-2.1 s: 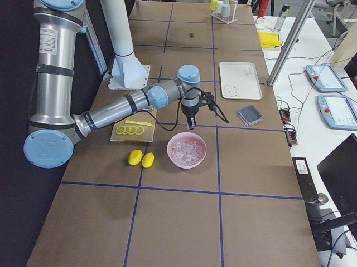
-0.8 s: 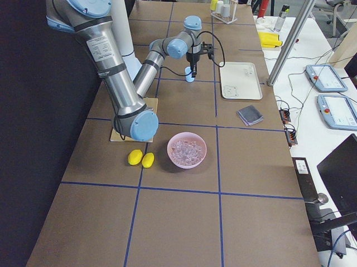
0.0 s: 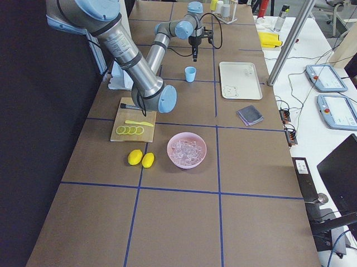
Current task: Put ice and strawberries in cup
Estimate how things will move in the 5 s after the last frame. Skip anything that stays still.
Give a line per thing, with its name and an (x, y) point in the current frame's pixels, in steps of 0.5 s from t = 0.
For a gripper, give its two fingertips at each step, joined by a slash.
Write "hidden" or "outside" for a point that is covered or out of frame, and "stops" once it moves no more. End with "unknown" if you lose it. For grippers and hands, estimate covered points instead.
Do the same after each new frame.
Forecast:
clear ice cube: (195, 61) (193, 64) (190, 67) hidden hidden hidden hidden hidden hidden hidden hidden
right gripper (near arm): (195, 61)/(195, 60) (192, 65)/(193, 63) (190, 68)/(190, 67) (190, 69)/(190, 67) (195, 73)/(196, 71) (210, 81)/(211, 78) (220, 103)/(223, 100) (224, 146)/(228, 143) (225, 187)/(230, 185) (206, 212)/(212, 210) (205, 212)/(210, 211)

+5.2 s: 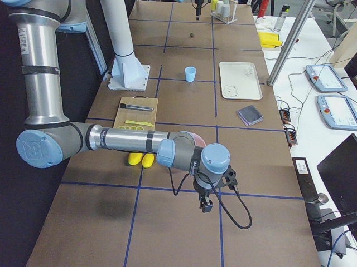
small strawberry: (192, 35) (192, 35) (192, 35) (192, 35) (192, 34) (192, 31) (192, 24) (193, 17) (191, 26) (187, 43) (190, 53)
left gripper (far arm): (197, 20)/(198, 19) (195, 31)/(196, 29) (193, 34)/(194, 33) (192, 37)/(193, 35) (191, 36)/(192, 35) (191, 32)/(193, 31) (191, 26)/(193, 25) (192, 19)/(194, 18) (189, 28)/(192, 28) (186, 44)/(189, 44) (188, 54)/(191, 55)

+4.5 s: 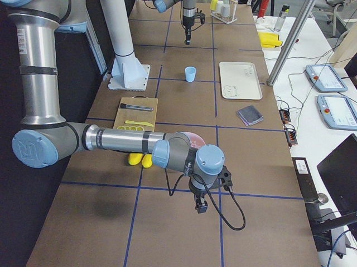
small strawberry: (187, 43) (190, 53) (192, 64) hidden hidden hidden hidden hidden hidden hidden hidden
left gripper (far arm): (186, 44)/(189, 45) (188, 54)/(191, 55) (190, 65)/(193, 66) (190, 58)/(193, 59) (190, 46)/(192, 46) (190, 37)/(191, 36) outside outside outside outside outside

